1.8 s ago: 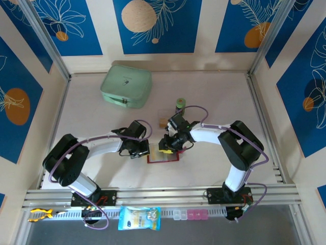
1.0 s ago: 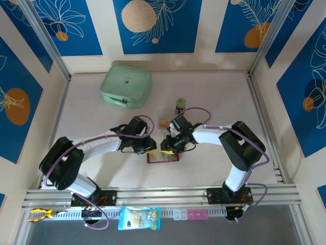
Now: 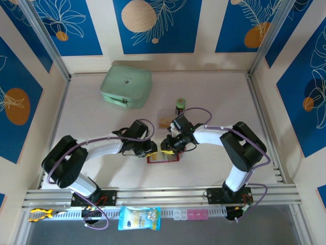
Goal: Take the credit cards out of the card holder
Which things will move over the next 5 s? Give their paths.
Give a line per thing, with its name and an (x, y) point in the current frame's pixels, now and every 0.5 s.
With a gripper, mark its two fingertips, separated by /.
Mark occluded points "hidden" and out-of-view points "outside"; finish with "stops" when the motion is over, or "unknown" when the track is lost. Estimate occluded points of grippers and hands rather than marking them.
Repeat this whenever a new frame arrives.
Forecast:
robot's left gripper: (153, 149)/(156, 147) (156, 148)/(158, 147) (161, 142)/(163, 142) (169, 145)/(173, 144) (172, 143)/(176, 142) (160, 144)/(163, 143) (150, 148)/(151, 148) stops
robot's right gripper: (165, 145)/(169, 146) (165, 145)/(169, 146) (172, 135)/(176, 137) (180, 135)/(185, 137) (182, 134)/(186, 137) (176, 138)/(180, 140) (166, 143)/(170, 144) (164, 145)/(167, 145) stops

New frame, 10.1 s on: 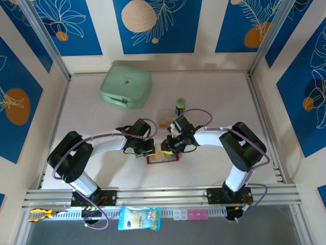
gold credit card: (159, 152) (159, 152) (163, 151) (167, 151) (166, 151) (167, 151) (168, 150) (170, 143) (170, 132) (169, 118) (170, 118)
robot's left gripper: (154, 150)/(154, 150) (154, 150)/(154, 150) (153, 150)/(153, 150) (153, 150)/(153, 150) (153, 150)/(153, 150) (153, 150)/(153, 150) (153, 149)/(154, 149) (150, 145)/(152, 145) (144, 146)/(145, 145) (142, 145)/(144, 144) (141, 144)/(143, 143)
robot's right gripper: (165, 145)/(168, 146) (165, 146)/(167, 146) (169, 144)/(170, 144) (174, 143)/(175, 143) (171, 143)/(173, 144) (172, 145)/(174, 145) (174, 143)/(174, 143) (179, 138)/(179, 138) (180, 124)/(180, 124) (178, 111)/(178, 111) (179, 113)/(179, 112)

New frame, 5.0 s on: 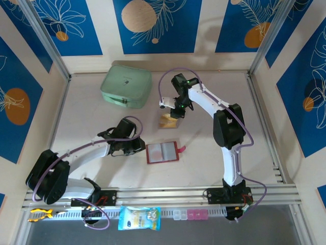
robot's left gripper: (141, 144)/(143, 143) (142, 145)/(144, 144) (146, 147)/(147, 146) (147, 148)/(147, 148) (147, 147)/(147, 147) (147, 148)/(147, 147) (147, 148)/(147, 148) (148, 148)/(148, 148) (148, 148)/(148, 148) (146, 148)/(147, 148) (151, 146)/(154, 145)
robot's right gripper: (179, 113)/(179, 112) (178, 115)/(179, 113) (173, 120)/(174, 119) (174, 131)/(175, 131) (167, 137)/(169, 137) (161, 142)/(166, 143) (160, 145)/(164, 146) (161, 144)/(165, 145) (164, 144)/(168, 145) stops

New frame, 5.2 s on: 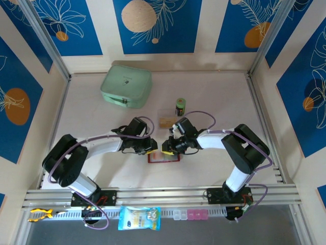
robot's left gripper: (153, 146)/(157, 145) (155, 148)/(158, 146) (157, 147)/(159, 146) (161, 145)/(163, 144) (169, 143)/(173, 141) (171, 141)/(176, 139) (161, 143)/(165, 141) (153, 148)/(155, 147) (151, 149)/(152, 149) stops
robot's right gripper: (165, 145)/(168, 146) (166, 145)/(168, 146) (166, 143)/(169, 144) (173, 135)/(176, 137) (178, 134)/(181, 135) (181, 133)/(184, 135) (177, 137)/(180, 139) (167, 144)/(170, 145) stops

